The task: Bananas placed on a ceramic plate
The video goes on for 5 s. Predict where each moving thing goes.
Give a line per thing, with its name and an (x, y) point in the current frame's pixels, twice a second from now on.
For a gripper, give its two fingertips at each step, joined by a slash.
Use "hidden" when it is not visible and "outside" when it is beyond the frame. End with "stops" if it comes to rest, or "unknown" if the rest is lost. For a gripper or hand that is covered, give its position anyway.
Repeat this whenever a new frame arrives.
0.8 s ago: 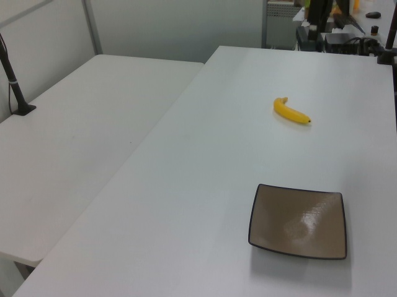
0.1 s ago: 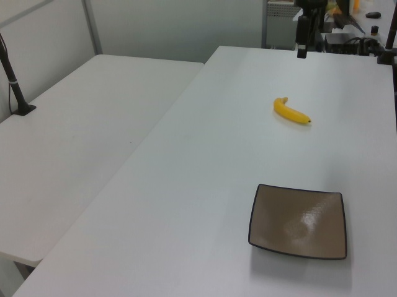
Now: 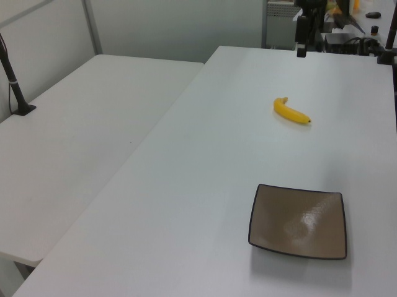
yellow banana: (289, 113) (289, 113) (289, 113) (289, 113) (289, 113) (289, 113) (289, 113) (288, 112) (288, 111) (286, 107) (292, 89)
gripper: (310, 45)/(301, 57) (299, 46)/(286, 56) (302, 64)/(287, 73) (295, 92)/(280, 102) (290, 100)/(275, 110) (289, 102)/(275, 112) (289, 106)/(276, 114) (288, 107)/(280, 114) (287, 110)/(283, 114) (284, 110)/(281, 113) (288, 89)/(284, 93)

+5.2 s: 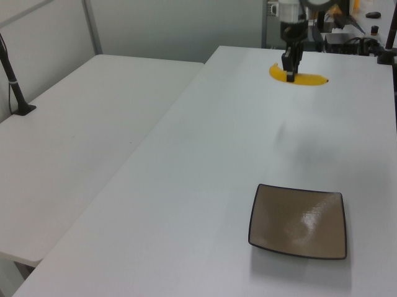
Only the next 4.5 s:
yellow banana: (296, 78) (300, 81) (308, 117) (320, 165) (309, 202) (305, 220) (302, 228) (302, 222) stops
gripper: (293, 79)/(290, 82) (298, 79)/(297, 83) (305, 113)/(304, 119) (318, 164)/(317, 173) (307, 199)/(304, 209) (306, 211)/(302, 223) (297, 172)/(282, 197) (310, 89)/(288, 107) (310, 50)/(293, 61) (298, 47)/(292, 58)

